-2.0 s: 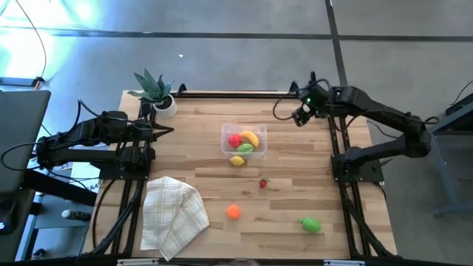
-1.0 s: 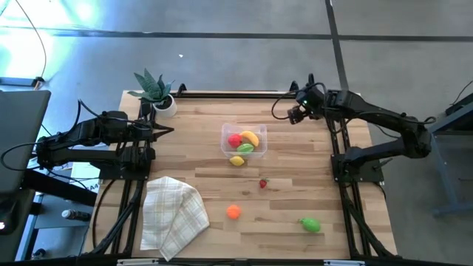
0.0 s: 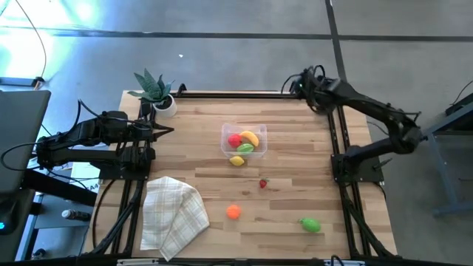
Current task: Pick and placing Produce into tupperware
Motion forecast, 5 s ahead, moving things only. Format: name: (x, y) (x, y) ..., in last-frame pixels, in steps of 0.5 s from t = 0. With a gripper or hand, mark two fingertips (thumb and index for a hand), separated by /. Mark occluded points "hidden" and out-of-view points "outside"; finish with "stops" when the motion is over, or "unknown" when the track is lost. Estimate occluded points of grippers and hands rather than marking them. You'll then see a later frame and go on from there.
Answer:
robot's right gripper: (301, 95)/(314, 102) (310, 98)/(319, 108) (316, 103)/(324, 113) (318, 104)/(323, 115) (320, 105)/(325, 116) stops

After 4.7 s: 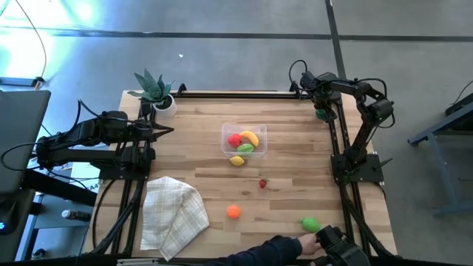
striped toy watermelon: (321, 112) (321, 112) (321, 112) (321, 112) (321, 112) (321, 112) (321, 111) hidden hidden (296, 102) hidden
human hand: (322, 245)/(321, 235) (322, 246)/(321, 235) (322, 246)/(321, 236) (321, 246)/(321, 236) (322, 247)/(321, 237) (322, 248)/(321, 237) (321, 248)/(321, 237) (316, 257)/(313, 245) outside outside outside
robot's right gripper: (320, 107)/(327, 118) (319, 107)/(326, 119) (317, 109)/(323, 121) (318, 109)/(325, 121) (319, 109)/(325, 121) (320, 111)/(325, 121) (318, 108)/(323, 118) (312, 104)/(319, 114) (299, 97)/(309, 105) (281, 105)/(292, 108) (263, 113)/(273, 113)

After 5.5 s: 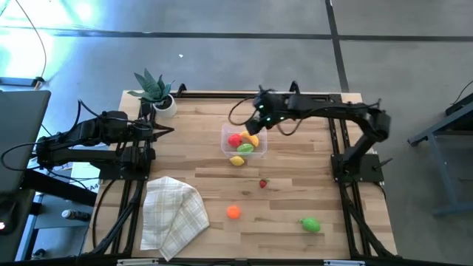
robot's right gripper: (249, 130)/(259, 125) (245, 142)/(254, 134) (245, 141)/(255, 133) (244, 142)/(254, 134) (243, 145)/(253, 137) (242, 146)/(253, 136) (241, 145)/(253, 134) (248, 144)/(261, 131) (259, 148)/(276, 137) (278, 180)/(297, 174) (307, 206)/(325, 196)

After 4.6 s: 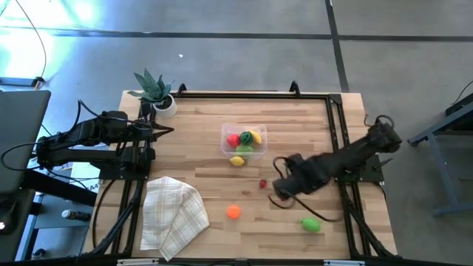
robot's right gripper: (284, 185)/(303, 179) (310, 211)/(327, 199) (321, 234)/(329, 216) (315, 235)/(321, 215) (311, 234)/(317, 215) (310, 234)/(316, 216) (308, 234)/(315, 217) (308, 235)/(314, 220) (308, 233)/(313, 220) stops

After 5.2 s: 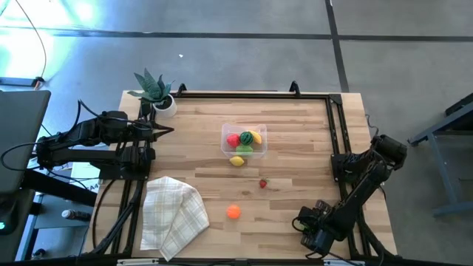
green oval toy fruit with stem: (308, 223) (304, 220) (287, 197) (260, 144) (250, 128) (252, 140) (253, 146) (253, 146) (254, 148) stops
robot's right gripper: (304, 230)/(308, 221) (301, 227)/(305, 218) (283, 205)/(287, 196) (253, 146)/(259, 138) (249, 138)/(256, 132) (250, 149)/(257, 143) (249, 153)/(255, 147) (248, 153)/(255, 147) (248, 154)/(255, 146) (245, 150)/(252, 143) (262, 157)/(273, 151)

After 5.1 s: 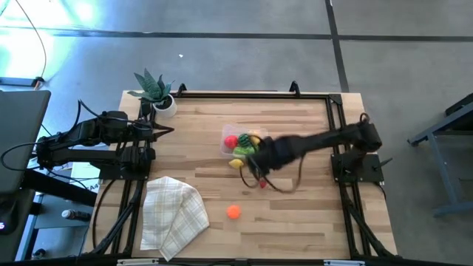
robot's right gripper: (265, 165)/(276, 158) (262, 189)/(273, 187) (258, 188)/(269, 188) (256, 183)/(267, 185) (258, 183)/(269, 184) (257, 182)/(268, 182) (257, 183)/(268, 181) (256, 180)/(267, 178) (256, 179)/(266, 177) (256, 182)/(264, 180) (257, 186)/(267, 183)

